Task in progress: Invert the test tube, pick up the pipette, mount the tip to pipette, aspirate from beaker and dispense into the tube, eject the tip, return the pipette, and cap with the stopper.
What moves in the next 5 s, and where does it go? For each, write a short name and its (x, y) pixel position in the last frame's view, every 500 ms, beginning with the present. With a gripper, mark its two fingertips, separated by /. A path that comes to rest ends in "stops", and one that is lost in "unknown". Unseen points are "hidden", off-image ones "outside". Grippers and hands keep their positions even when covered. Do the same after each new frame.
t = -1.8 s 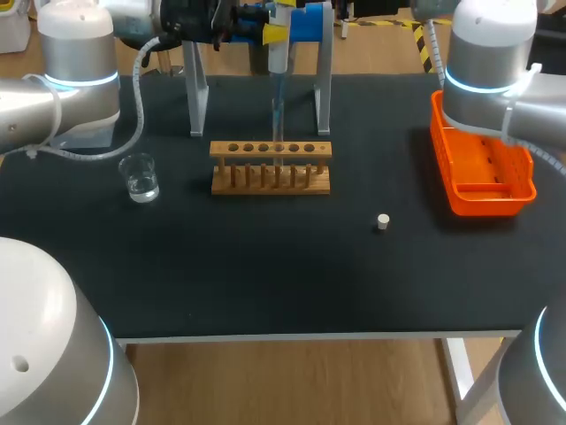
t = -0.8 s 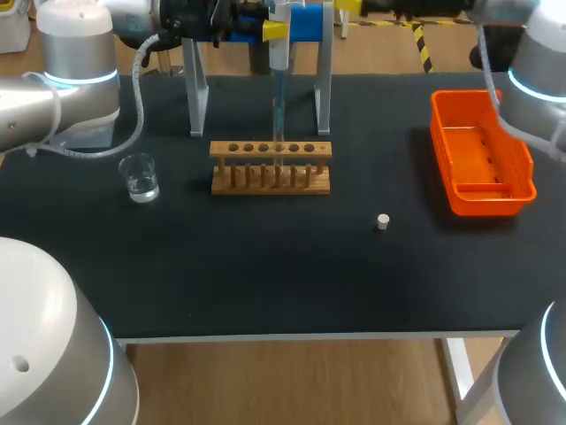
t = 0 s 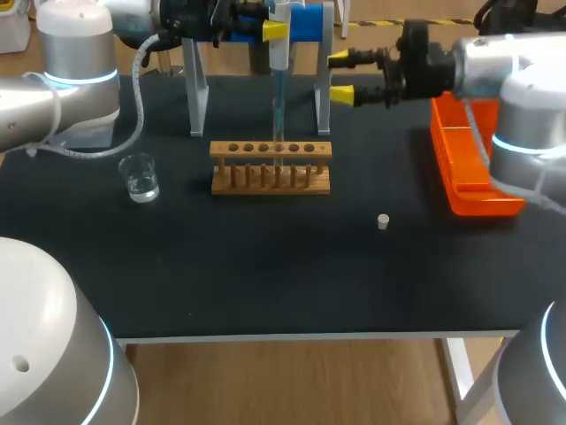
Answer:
white and blue pipette: (279, 45) (279, 45) (279, 45) (279, 45) (279, 45) (279, 45) (279, 45) (279, 45) (280, 42) (282, 36) (284, 31)
robot's left gripper: (290, 17)/(288, 25) (290, 17)/(288, 25) (290, 17)/(288, 25) (290, 17)/(288, 25) (290, 17)/(288, 25) (290, 17)/(288, 25) (290, 17)/(288, 25) (290, 17)/(288, 25) (291, 13)/(289, 22) (295, 8)/(293, 16) (297, 3)/(295, 12)
robot's right gripper: (327, 91)/(324, 64) (303, 117)/(304, 89) (283, 133)/(284, 101) (268, 143)/(270, 111) (265, 144)/(268, 111) (262, 146)/(265, 112) stops

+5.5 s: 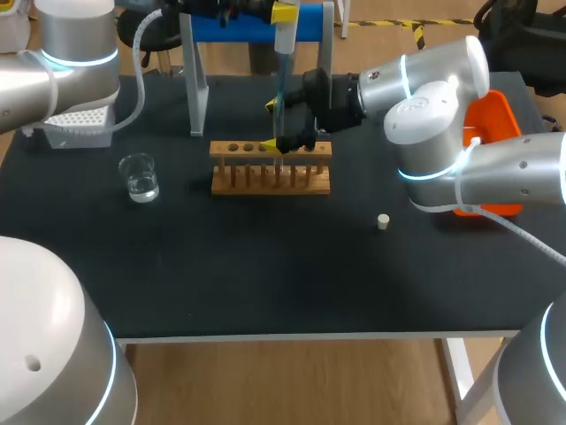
white and blue pipette: (287, 27) (289, 20) (294, 12) (260, 12) (237, 88) (264, 118) (274, 124) stops
robot's left gripper: outside/(298, 8) outside/(303, 0) outside outside (250, 55)/(249, 66) (276, 96)/(275, 107) (284, 93)/(285, 103) stops
robot's right gripper: (261, 146)/(264, 112) (260, 146)/(264, 112) (260, 146)/(264, 112) (260, 146)/(264, 112) (260, 146)/(264, 112) (260, 146)/(264, 113) (260, 146)/(264, 112) (260, 146)/(264, 112) (261, 145)/(265, 112) (277, 142)/(280, 108) (305, 134)/(308, 101)

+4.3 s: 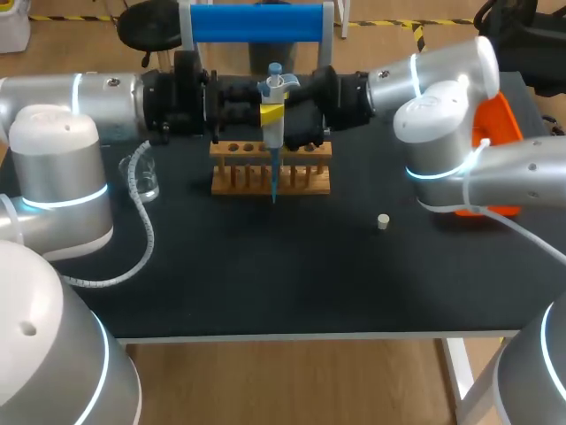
robot's right gripper: (267, 143)/(271, 109) (295, 141)/(298, 106) (330, 136)/(330, 103) (345, 145)/(340, 110) (329, 149)/(322, 112) (308, 152)/(301, 116) (289, 152)/(282, 116) (273, 145)/(267, 110) (265, 144)/(260, 110) (260, 138)/(257, 115) (258, 131)/(257, 121)

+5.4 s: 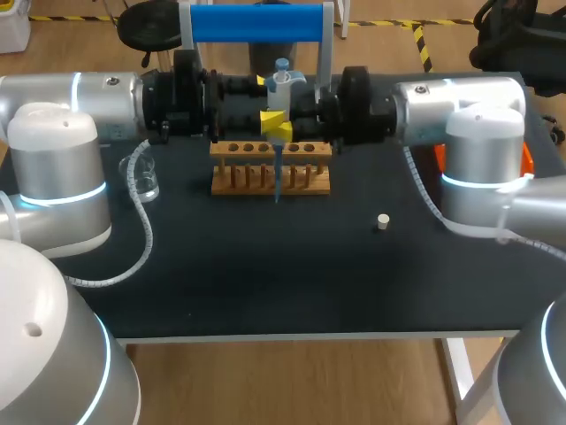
white and blue pipette: (280, 123) (323, 107) (363, 92) (383, 85) (387, 83) (414, 74) (463, 59) (494, 54) (512, 54) (524, 55) (526, 56)
robot's right gripper: (264, 128)/(263, 118) (307, 112)/(305, 102) (352, 96)/(348, 86) (372, 89)/(367, 79) (371, 89)/(367, 79) (405, 78)/(400, 68) (459, 63)/(454, 54) (493, 56)/(488, 47) (512, 57)/(506, 49) (521, 59)/(514, 50) (522, 59)/(516, 50)

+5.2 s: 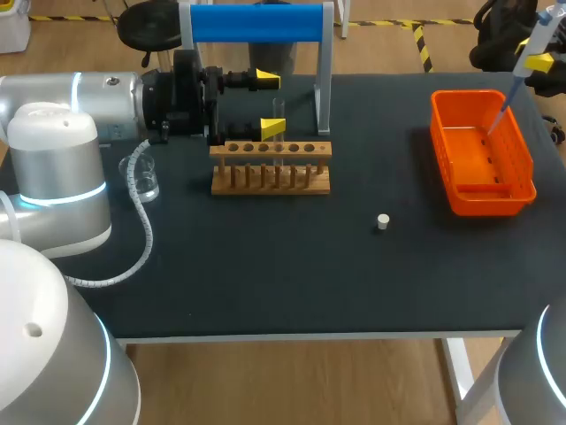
robot's left gripper: (281, 82)/(286, 120) (281, 82)/(286, 120) (281, 82)/(286, 120) (305, 66)/(316, 102) (359, 39)/(375, 74) (417, 15)/(431, 50) (432, 13)/(446, 48) (432, 13)/(446, 48) (432, 13)/(446, 48) outside/(467, 23) (480, 2)/(482, 5)

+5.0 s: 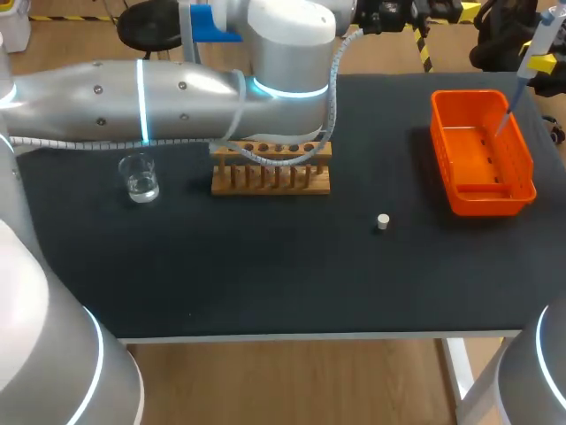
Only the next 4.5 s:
robot's left gripper: (480, 2)/(482, 5) (502, 4)/(502, 4) (530, 6)/(530, 6) (548, 2)/(548, 2) (552, 0)/(552, 0) (555, 0)/(555, 0) (557, 1)/(557, 1) (556, 6)/(556, 6) (556, 9)/(556, 9) (555, 13)/(555, 13)

